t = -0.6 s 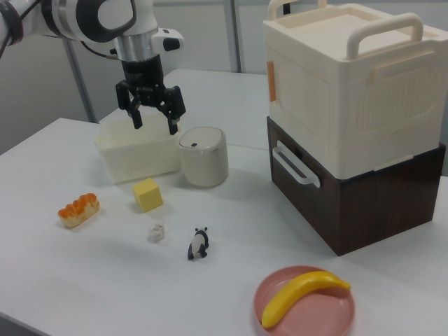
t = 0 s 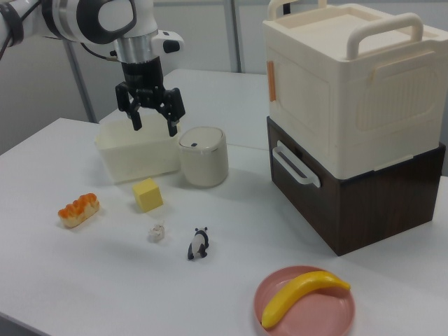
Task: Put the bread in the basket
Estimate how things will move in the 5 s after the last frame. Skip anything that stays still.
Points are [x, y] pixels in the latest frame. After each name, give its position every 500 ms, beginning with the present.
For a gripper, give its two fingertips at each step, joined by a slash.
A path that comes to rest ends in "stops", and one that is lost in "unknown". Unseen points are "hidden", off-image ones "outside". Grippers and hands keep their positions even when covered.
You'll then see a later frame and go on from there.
orange-topped bread: [79, 210] [79, 210] [79, 210] [79, 210] [79, 210] [79, 210] [80, 210] [80, 210] [84, 211] [85, 193] [97, 168]
gripper: [173, 134]/[141, 129] [175, 134]/[142, 129] [176, 134]/[143, 130] [172, 138]/[139, 133] [168, 144]/[136, 140] [140, 149]/[109, 146] [95, 173]/[67, 172] [82, 202]/[58, 202] [98, 206]/[77, 207] [99, 202]/[94, 202] [104, 167]/[101, 166]

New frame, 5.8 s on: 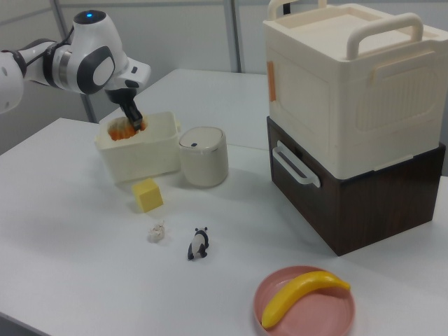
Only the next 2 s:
orange-topped bread: [127, 128] [150, 134] [157, 139] [157, 142] [157, 144]
gripper: [137, 129]/[135, 127] [146, 132]/[141, 113] [145, 136]/[134, 119] [139, 145]/[116, 137] [146, 138]/[119, 131]

